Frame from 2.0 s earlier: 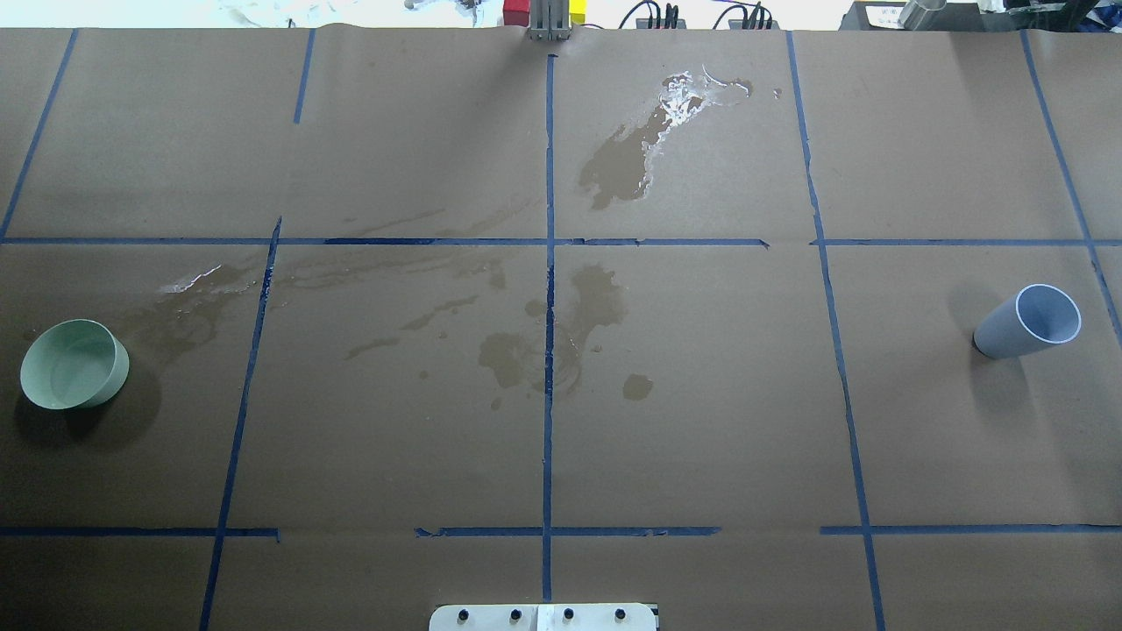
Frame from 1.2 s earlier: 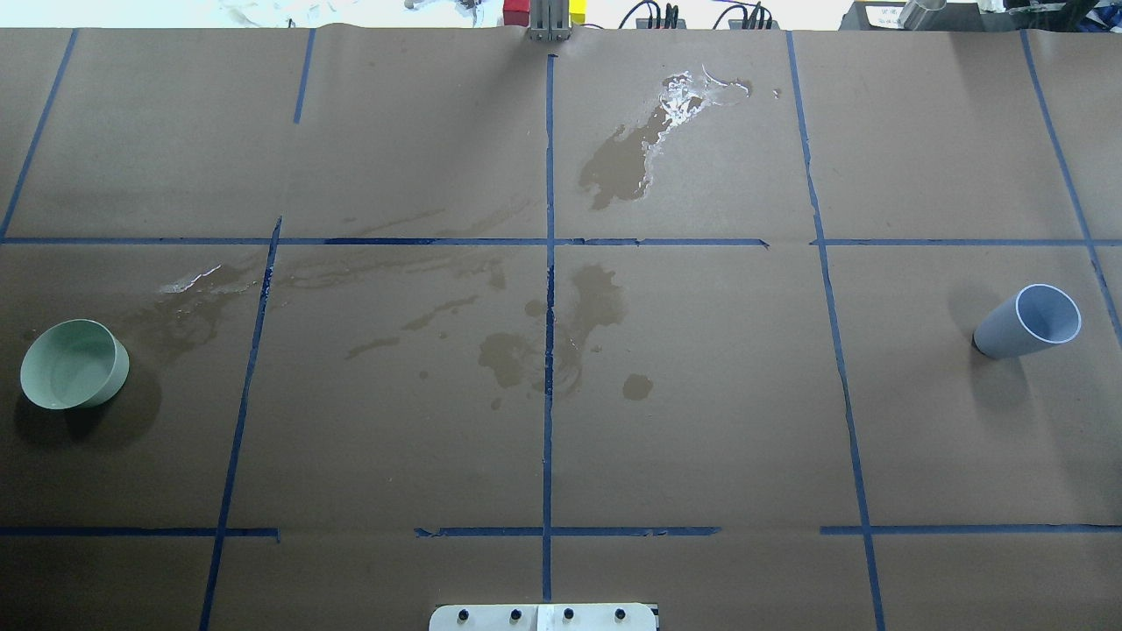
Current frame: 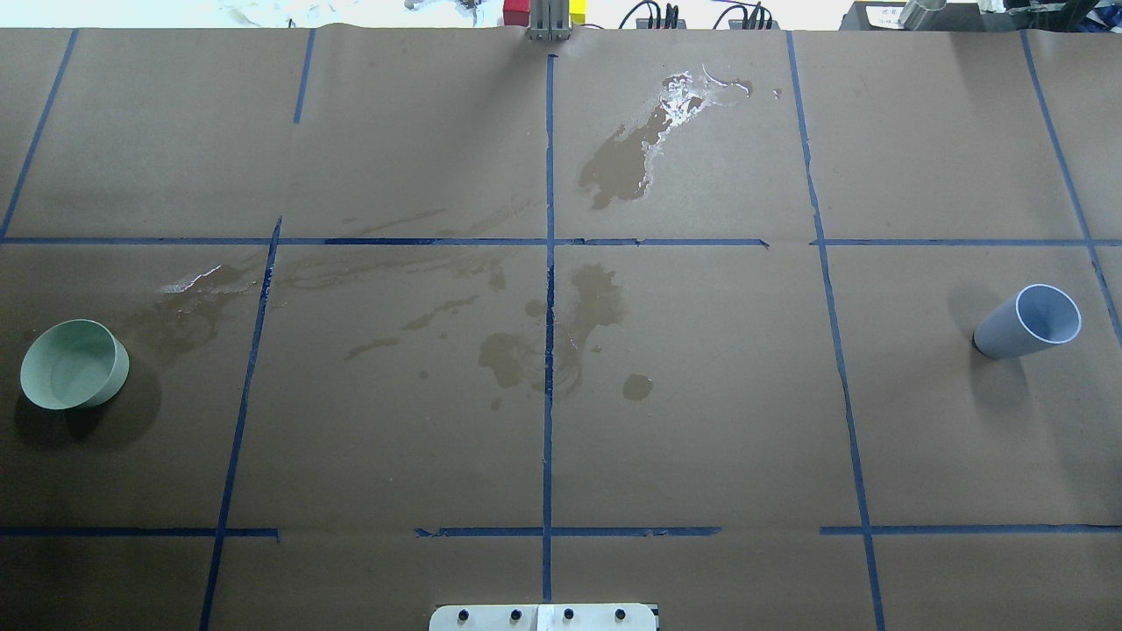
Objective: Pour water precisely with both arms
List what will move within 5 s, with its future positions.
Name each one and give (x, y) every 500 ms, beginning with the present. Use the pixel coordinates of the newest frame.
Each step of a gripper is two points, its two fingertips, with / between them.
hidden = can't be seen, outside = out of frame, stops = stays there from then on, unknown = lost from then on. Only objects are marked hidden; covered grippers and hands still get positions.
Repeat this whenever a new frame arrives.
light green bowl: (75, 365) (75, 365) (75, 365) (75, 365) (79, 362) (116, 348) (214, 317) (376, 332) (484, 346) (523, 342) (542, 338)
robot's left gripper: outside outside/(19, 332) outside/(60, 356) (11, 365)/(60, 365) (30, 368)/(48, 368) (72, 350)/(73, 350) (175, 322)/(177, 322) (339, 337)/(340, 337) (443, 352)/(445, 352) (489, 346)/(491, 346) (499, 342)/(501, 342)

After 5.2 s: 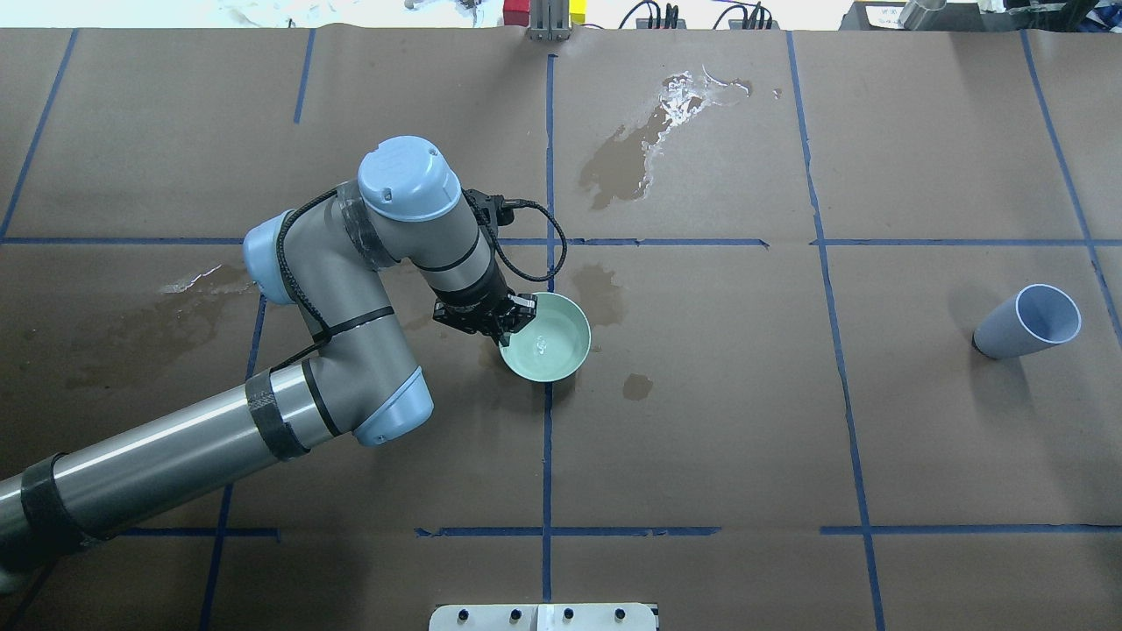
robot's left gripper: (503, 341)/(505, 341) (512, 342)/(515, 342) (506, 343)/(533, 343) (499, 324)/(560, 322) (493, 324)/(557, 320) (490, 323)/(556, 317) (491, 315)/(558, 306) (487, 316)/(555, 306) (487, 310)/(554, 299) (478, 313)/(545, 302) (474, 314)/(541, 304)
robot's right gripper: outside outside outside outside outside (1078, 332)/outside (1034, 343)/(1097, 337) (1031, 344)/(1101, 341) (1025, 345)/(1096, 344) (1000, 346)/(1070, 344) (993, 344)/(1063, 342)

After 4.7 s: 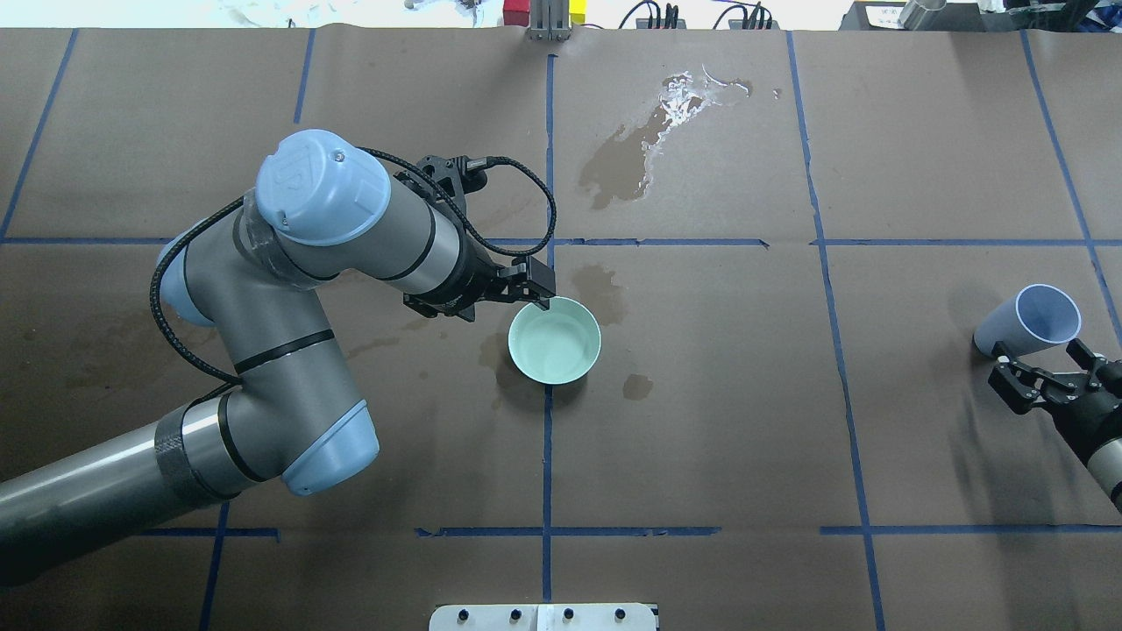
blue cup: (1026, 323) (1026, 323) (1026, 323) (1027, 321) (1028, 321) (1028, 321) (1029, 321) (997, 303) (964, 283) (930, 264) (811, 239)
robot's left gripper: (476, 313)/(543, 303) (473, 315)/(541, 304) (474, 314)/(541, 304) (474, 313)/(542, 302) (474, 313)/(542, 302) (473, 313)/(541, 303) (472, 314)/(540, 303) (472, 313)/(540, 303) (470, 315)/(539, 304) (469, 314)/(537, 304) (452, 319)/(520, 308)
robot's right gripper: (998, 346)/(1068, 344) (989, 339)/(1058, 338) (992, 334)/(1058, 333) (982, 331)/(1047, 330) (976, 332)/(1042, 330) (977, 331)/(1043, 329) (976, 321)/(1042, 320) (975, 311)/(1038, 311) (975, 298)/(1033, 296) (888, 262)/(943, 255) (765, 239)/(820, 226)

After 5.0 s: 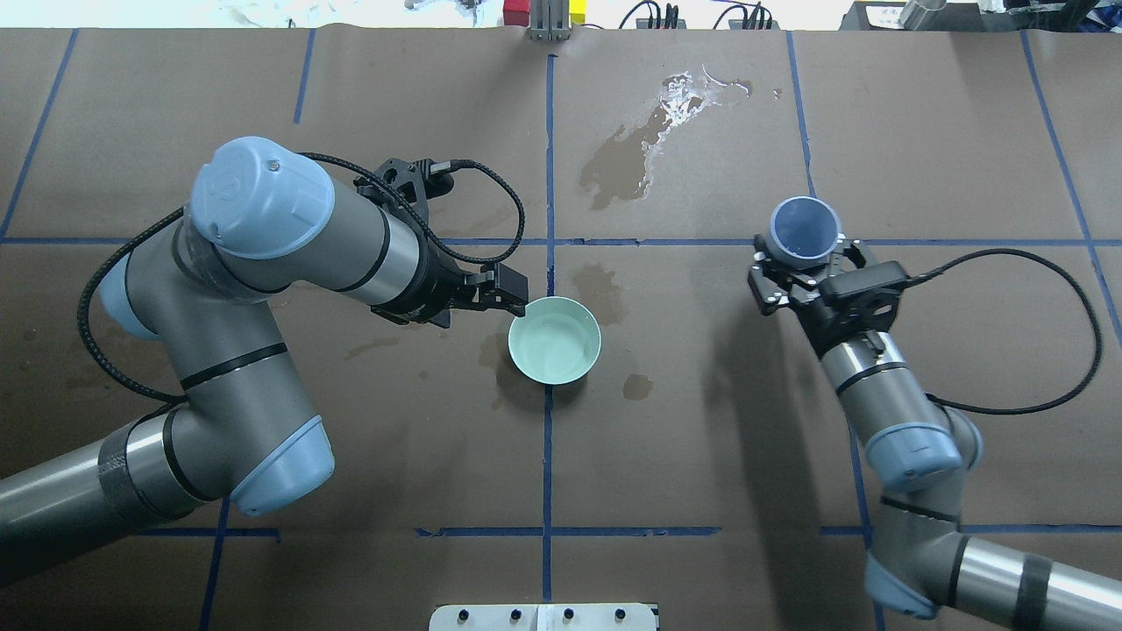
blue cup: (801, 237) (730, 263) (670, 283) (634, 291) (620, 298) (626, 302) (634, 306) (635, 307) (634, 307) (630, 307) (616, 302)
robot's left gripper: (452, 319)/(520, 308) (443, 315)/(511, 304) (419, 303)/(486, 291) (407, 299)/(474, 286) (401, 300)/(469, 287) (397, 300)/(465, 286) (397, 301)/(465, 286) (396, 303)/(464, 287) (385, 309)/(453, 293) (380, 311)/(448, 295) (377, 314)/(445, 296)
robot's right gripper: (757, 239)/(812, 225) (676, 257)/(736, 239) (632, 291)/(691, 270) (601, 300)/(657, 275) (600, 305)/(650, 276) (610, 307)/(648, 272) (618, 311)/(646, 273) (622, 315)/(641, 276) (622, 314)/(638, 275) (615, 312)/(637, 273) (602, 309)/(642, 275)

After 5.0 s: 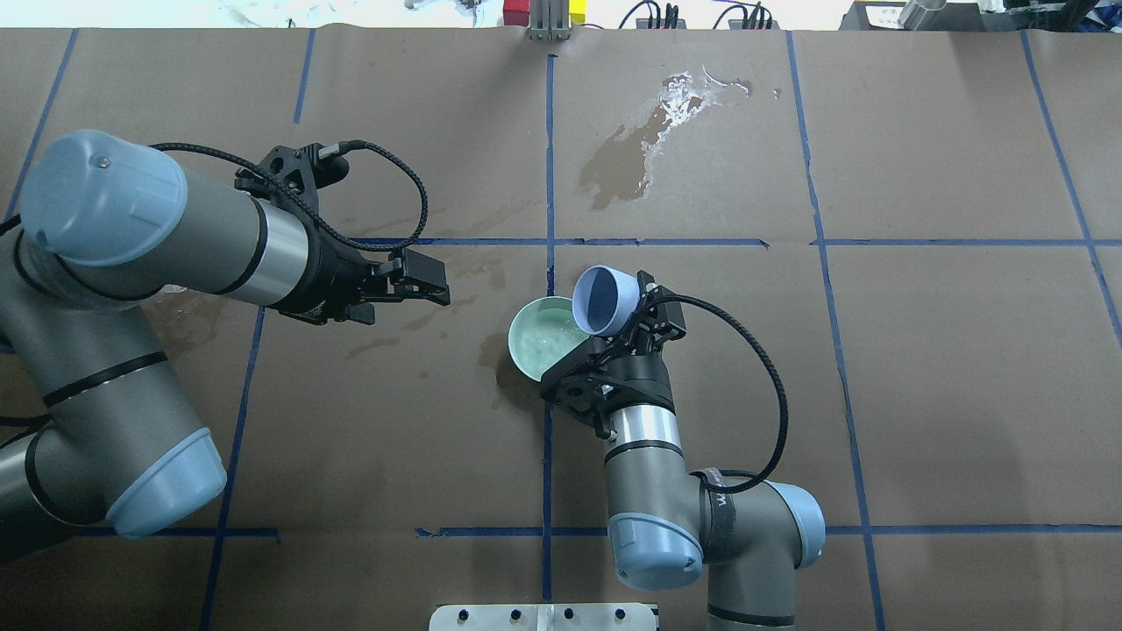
blue cup: (615, 301) (624, 293) (688, 288) (802, 272) (916, 278) (990, 286) (1015, 290) (1012, 291) (1023, 294) stops
robot's left gripper: (377, 314)/(445, 296) (375, 309)/(443, 290) (373, 296)/(441, 276) (365, 294)/(433, 274) (364, 301)/(431, 281) stops
robot's right gripper: (601, 308)/(642, 275) (604, 298)/(660, 279) (659, 291)/(719, 284) (759, 273)/(820, 275) (870, 272)/(929, 278) (950, 278)/(1007, 285) (974, 284)/(1029, 289) (966, 283)/(1021, 288) (978, 286)/(1033, 292) (979, 287)/(1040, 294) (1000, 286)/(1063, 290)

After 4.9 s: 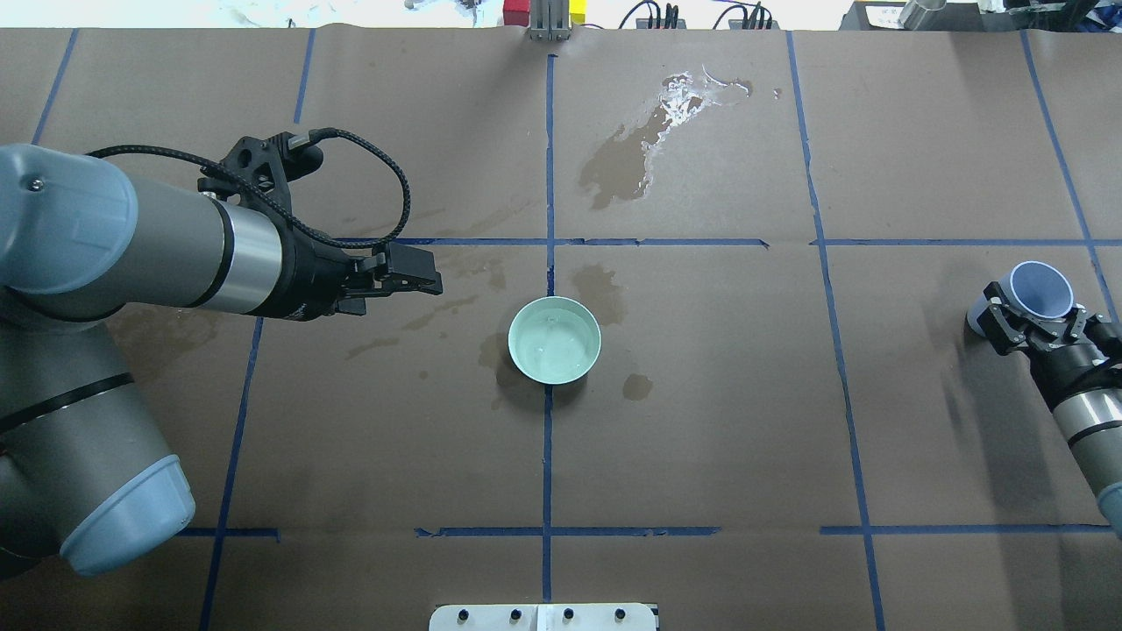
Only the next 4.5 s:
robot's left gripper: (368, 304)/(437, 284) (368, 304)/(437, 284) (371, 313)/(440, 294) (408, 333)/(476, 317) (454, 342)/(520, 328) (471, 355)/(534, 345) (477, 355)/(540, 347) (483, 362)/(546, 355) (510, 364)/(526, 362) (504, 349)/(507, 349)
robot's right gripper: (992, 286)/(1054, 291) (1013, 276)/(1077, 279) (1035, 256)/(1101, 258) (1083, 230)/outside outside outside outside outside stops

